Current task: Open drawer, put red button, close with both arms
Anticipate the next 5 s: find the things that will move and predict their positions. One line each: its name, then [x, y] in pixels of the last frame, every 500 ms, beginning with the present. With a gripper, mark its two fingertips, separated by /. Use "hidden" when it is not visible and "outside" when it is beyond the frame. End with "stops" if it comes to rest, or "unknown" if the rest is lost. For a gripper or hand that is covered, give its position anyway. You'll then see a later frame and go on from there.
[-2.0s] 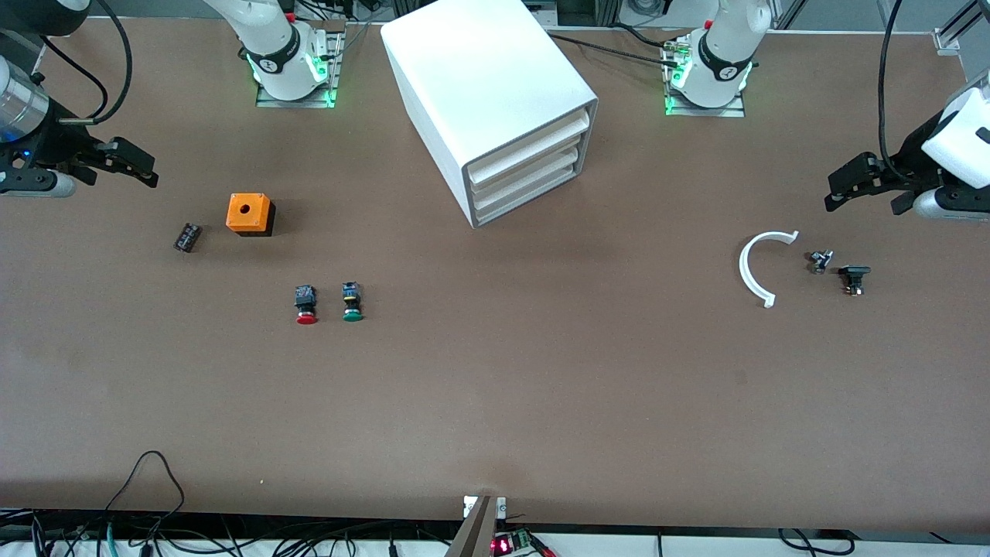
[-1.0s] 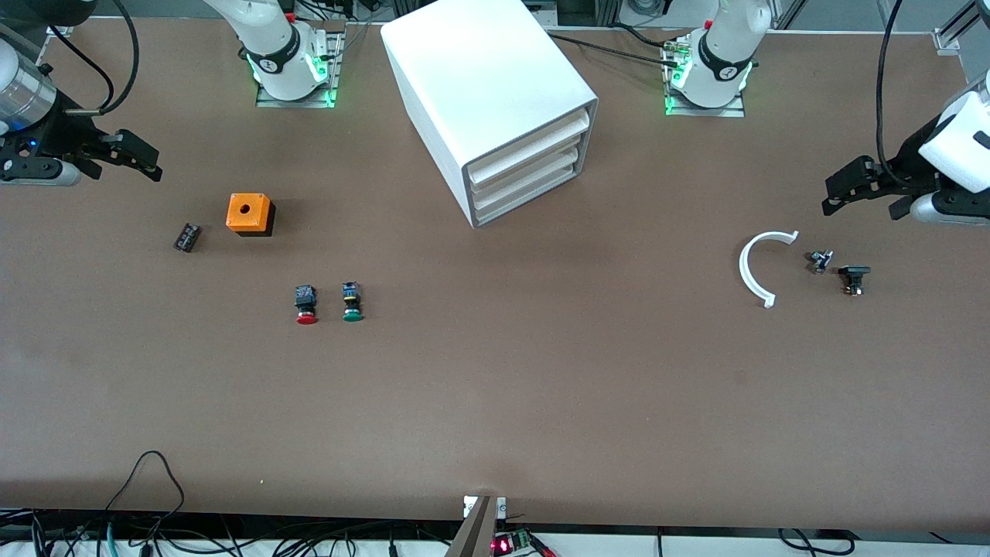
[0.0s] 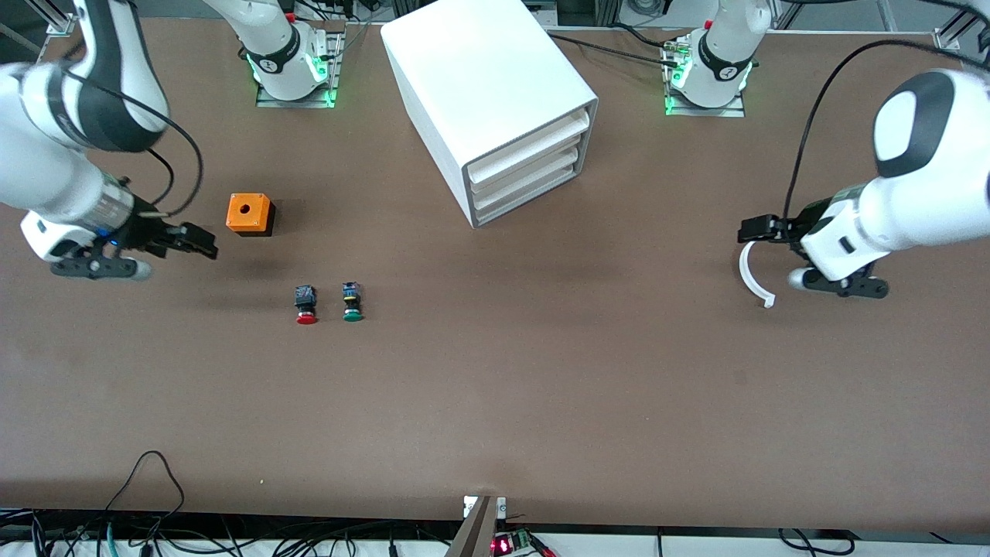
red push button: [306, 305] [306, 305] [306, 305] [306, 305] [306, 305] [306, 305] [307, 310] [317, 323] [381, 303] [475, 249] [529, 209]
white cabinet drawer: [500, 116] [500, 116] [500, 116] [500, 116] [500, 116] [500, 116] [502, 121] [512, 141] [539, 186] [549, 200] [549, 200]
robot's left gripper: [739, 237]/[787, 244] [640, 247]/[675, 251] [566, 210]/[589, 215] [538, 177]/[560, 183] [529, 162]/[549, 168] [532, 155]/[553, 162] [535, 151]/[550, 157] [555, 190]/[562, 193] [579, 230]/[586, 233] [612, 256]/[643, 274] [710, 272]/[749, 290]
robot's right gripper: [167, 254]/[214, 255] [225, 289]/[268, 288] [271, 309]/[312, 303] [273, 307]/[314, 300] [279, 303]/[318, 295] [293, 301]/[315, 297] [301, 307]/[319, 303] [301, 323]/[320, 315] [370, 308]/[384, 291] [462, 263]/[467, 243] [521, 224]/[517, 205]

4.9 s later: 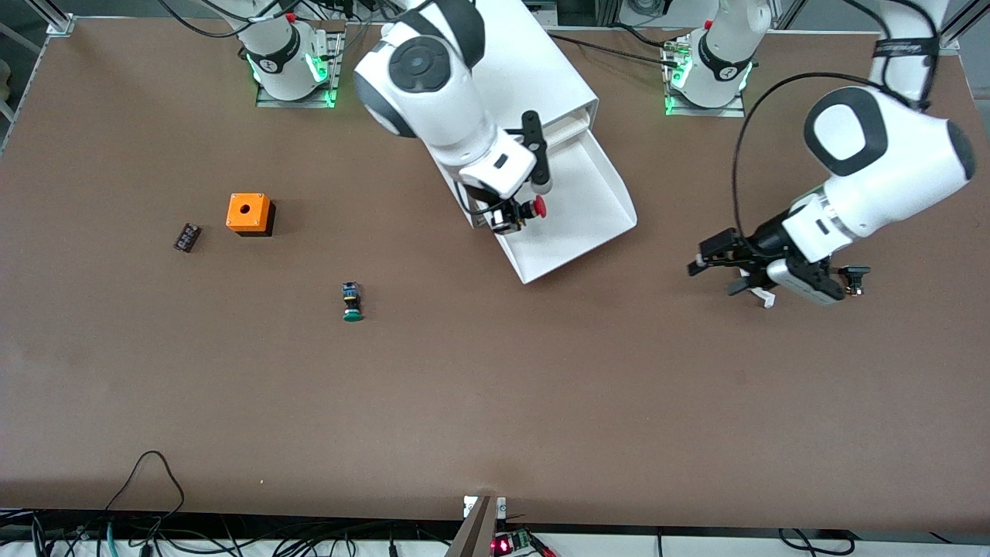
red push button: [526, 210] [541, 203] [541, 210] [541, 212] [541, 212] [541, 212] [541, 212] [541, 212] [537, 205] [520, 178] hidden
white cabinet drawer: [549, 200] [549, 200] [549, 200] [549, 200] [549, 200] [549, 200] [549, 200] [549, 200] [545, 192] [527, 163] [509, 132]
robot's left gripper: [689, 272]/[725, 290] [787, 244]/[837, 269] [807, 223]/[867, 233] [807, 225]/[866, 229] [807, 227]/[866, 231] [726, 252]/[776, 241] [644, 279]/[681, 259] [614, 285]/[646, 264] [601, 267]/[633, 248] [566, 234]/[602, 220] [536, 194]/[574, 186]
robot's right gripper: [514, 230]/[511, 210] [534, 219]/[526, 203] [536, 223]/[529, 204] [546, 233]/[542, 193] [495, 255]/[513, 207] [361, 290]/[416, 263] [260, 276]/[316, 276] [155, 237]/[211, 252] [128, 224]/[186, 236] [104, 214]/[161, 220] [110, 201]/[165, 206]

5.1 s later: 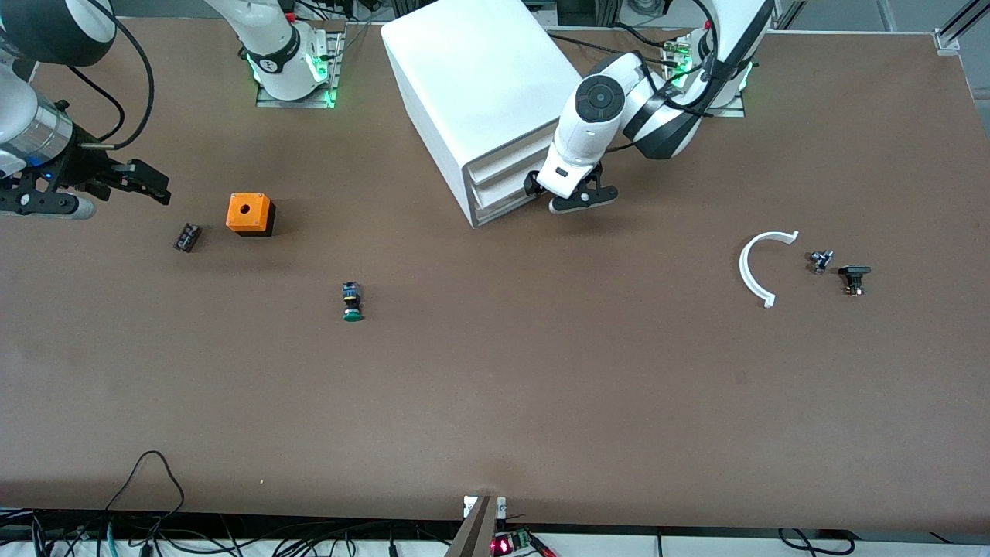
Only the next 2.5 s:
robot's left gripper: [536, 194]/[575, 186] [524, 180]/[563, 174] [576, 244]/[613, 228] [684, 271]/[731, 258] [782, 239]/[840, 231] [827, 225]/[887, 218]

